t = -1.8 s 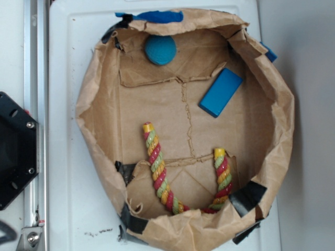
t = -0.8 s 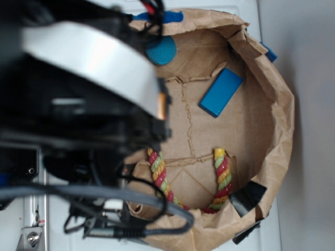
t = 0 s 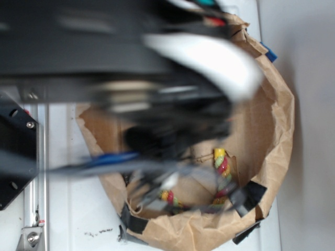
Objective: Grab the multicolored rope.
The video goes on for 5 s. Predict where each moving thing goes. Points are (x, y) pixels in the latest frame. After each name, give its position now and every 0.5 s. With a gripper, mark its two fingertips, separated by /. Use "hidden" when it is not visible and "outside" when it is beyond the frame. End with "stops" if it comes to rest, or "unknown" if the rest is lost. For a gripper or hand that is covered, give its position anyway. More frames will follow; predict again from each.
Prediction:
multicolored twisted rope: (186, 177) (186, 177) (186, 177) (186, 177) (186, 177) (186, 177) (186, 177) (186, 177) (186, 177) (187, 176) (192, 173)
robot's right gripper: (168, 107)/(152, 177) (211, 101)/(191, 154) (190, 145)/(161, 190) (190, 150)/(160, 195) (197, 142)/(169, 186) (197, 157)/(166, 197) (191, 172)/(159, 211) (194, 175)/(162, 213) (190, 191)/(157, 226) (193, 185)/(162, 220) (190, 186)/(169, 211)

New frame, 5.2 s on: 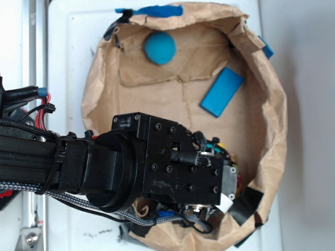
multicolored twisted rope: (194, 172) (194, 168) (191, 159) (183, 158) stops
robot's right gripper: (188, 188)/(173, 208) (189, 185)/(178, 199) (188, 171)/(181, 185) (189, 136)/(185, 152) (191, 121)/(188, 144) (204, 126)/(188, 175) (199, 151)/(173, 196) (189, 170)/(160, 211) (182, 174)/(154, 212) (183, 172)/(158, 209) (179, 179)/(165, 200)

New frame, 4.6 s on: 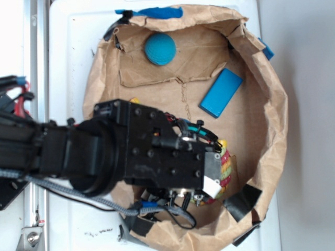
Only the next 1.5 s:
multicolored twisted rope: (183, 158) (184, 155) (182, 141) (178, 111)
robot's right gripper: (182, 175)/(159, 207) (179, 179)/(166, 199) (179, 173)/(167, 193) (176, 134)/(169, 160)

